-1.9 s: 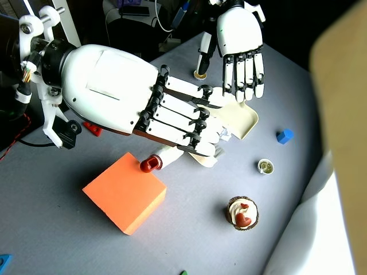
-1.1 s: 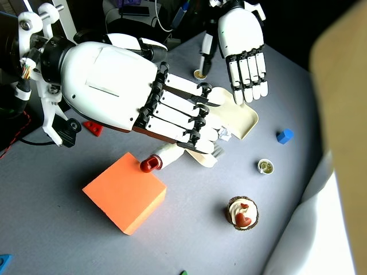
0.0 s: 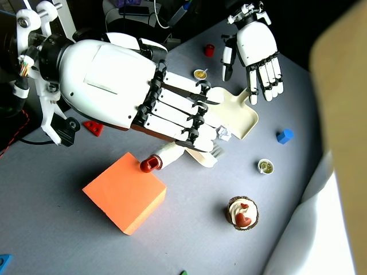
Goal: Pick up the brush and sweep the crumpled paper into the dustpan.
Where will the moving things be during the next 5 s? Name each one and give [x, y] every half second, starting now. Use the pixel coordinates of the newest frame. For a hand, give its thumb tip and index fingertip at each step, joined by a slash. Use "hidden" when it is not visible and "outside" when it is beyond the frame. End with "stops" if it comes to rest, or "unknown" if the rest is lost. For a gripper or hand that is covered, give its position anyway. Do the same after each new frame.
cream dustpan: [233, 112] [233, 112] [233, 112] [233, 112] [231, 110] [224, 104] [225, 108] [226, 112] [227, 113] stops
left robot hand: [166, 52]/[224, 98] [166, 50]/[222, 96] [165, 50]/[222, 95] [166, 50]/[223, 94] [165, 50]/[222, 94] [166, 49]/[221, 89] [162, 50]/[215, 86] [158, 50]/[209, 82] [151, 70]/[210, 87] [150, 88]/[204, 100] [155, 105]/[205, 113]
right robot hand: [225, 81]/[253, 104] [225, 85]/[252, 107] [226, 87]/[251, 107] [226, 89]/[249, 106] [230, 89]/[246, 102] [233, 87]/[243, 97] [234, 91]/[245, 100] [235, 94]/[246, 103] [239, 95]/[249, 104] [241, 95]/[252, 104] [242, 94]/[253, 103]

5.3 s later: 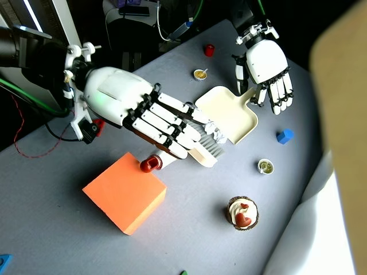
cream brush with red-tipped handle: [187, 146] [187, 146] [187, 146] [187, 146] [187, 146] [187, 146] [187, 146] [183, 145] [171, 144] [179, 129] [186, 115]
orange box: [125, 193] [125, 193] [125, 193] [125, 193] [125, 193] [125, 193] [125, 193] [125, 194] [124, 201] [129, 203] [132, 205]
left robot hand: [161, 115]/[209, 120] [162, 125]/[209, 130] [163, 136]/[210, 139] [164, 142]/[213, 143] [166, 144]/[218, 143] [165, 146]/[220, 143] [162, 149]/[216, 151] [161, 154]/[203, 158] [158, 163]/[190, 163] [177, 152]/[186, 147] [194, 141]/[186, 130]

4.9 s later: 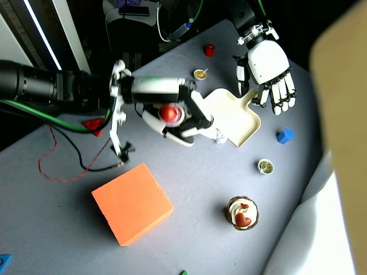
cream brush with red-tipped handle: [185, 117] [192, 109] [186, 125] [183, 124] [183, 124] [183, 124] [183, 126] [183, 129] [185, 127] [188, 125] [191, 120]
left robot hand: [192, 143]/[183, 134] [202, 132]/[194, 113] [192, 136]/[195, 129] [197, 136]/[194, 125] [196, 136]/[193, 125] [193, 138]/[191, 128] [188, 146]/[186, 134] [184, 156]/[180, 140] [185, 152]/[180, 137] [188, 143]/[180, 130] [196, 135]/[186, 121]

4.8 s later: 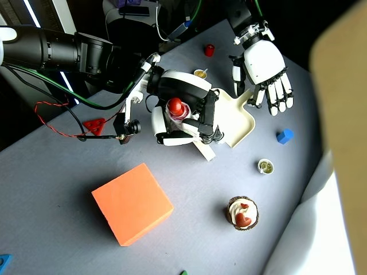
cream brush with red-tipped handle: [190, 123] [192, 117] [193, 113] [200, 108] [210, 109] [207, 108] [198, 113] [197, 114] [197, 116] [193, 120] [189, 125]
crumpled paper ball: [219, 137] [219, 137] [218, 137] hidden [219, 128] [218, 127] hidden hidden hidden hidden [221, 121]
left robot hand: [192, 140]/[182, 125] [199, 130]/[191, 116] [200, 128]/[191, 113] [206, 134]/[192, 108] [208, 136]/[192, 107] [206, 138]/[195, 111] [196, 144]/[190, 122] [195, 144]/[191, 127] [195, 145]/[190, 128] [190, 150]/[183, 133] [185, 155]/[177, 139]

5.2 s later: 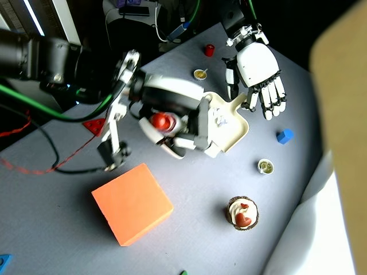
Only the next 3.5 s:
cream brush with red-tipped handle: [187, 127] [177, 139] [172, 128] [171, 128] [168, 132] [163, 140] [161, 144] [161, 144]
crumpled paper ball: [221, 121] [221, 122] [220, 123] [216, 125] stops
crumpled paper ball: [214, 114] [212, 115] [211, 116] [207, 119] stops
left robot hand: [183, 157]/[175, 141] [172, 165]/[161, 152] [168, 155]/[159, 141] [167, 154]/[158, 141] [153, 138]/[177, 140] [148, 129]/[211, 129] [150, 126]/[217, 122] [143, 107]/[197, 112]
right robot hand: [232, 99]/[244, 107] [233, 99]/[245, 107] [233, 100]/[246, 109] [230, 102]/[251, 117] [224, 102]/[258, 123] [226, 102]/[266, 124] [230, 100]/[273, 124] [228, 97]/[274, 122]

